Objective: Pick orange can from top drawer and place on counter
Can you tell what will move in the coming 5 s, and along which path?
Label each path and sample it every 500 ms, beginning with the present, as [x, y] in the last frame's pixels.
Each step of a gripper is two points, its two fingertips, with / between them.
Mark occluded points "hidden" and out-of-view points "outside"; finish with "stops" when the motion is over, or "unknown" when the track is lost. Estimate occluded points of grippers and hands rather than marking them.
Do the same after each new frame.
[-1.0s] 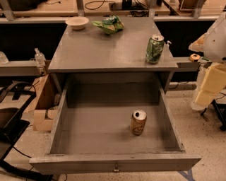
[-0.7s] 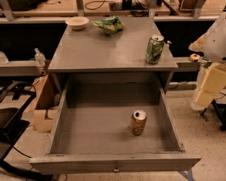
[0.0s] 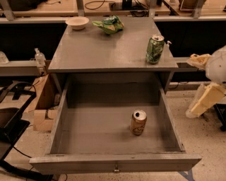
orange soda can: [138, 122] [138, 122] [138, 122] [138, 122] [138, 122] [138, 122] [138, 122] [137, 121] [133, 117] [122, 99] [107, 71]
robot gripper with yellow fingers: [188, 62]/[188, 115] [181, 69]/[179, 119] [178, 73]/[179, 123] [174, 77]/[175, 126] [161, 89]/[161, 132] [151, 95]/[151, 136] [141, 101]/[140, 136] [132, 107]/[131, 128] [127, 106]/[127, 122] [114, 86]/[113, 103] [99, 58]/[97, 73]

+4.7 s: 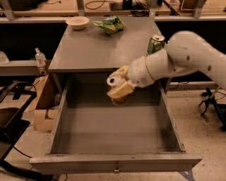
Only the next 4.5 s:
orange soda can: [117, 90] [102, 61] [98, 49] [99, 45] [92, 40] [83, 38] [78, 42] [78, 43] [79, 43] [80, 42]
robot gripper with yellow fingers: [109, 77]/[108, 94] [94, 48]/[91, 62] [89, 36]/[86, 49] [90, 32]/[87, 44] [84, 27]/[80, 39] [76, 25]/[72, 35] [72, 30]/[69, 39] stops

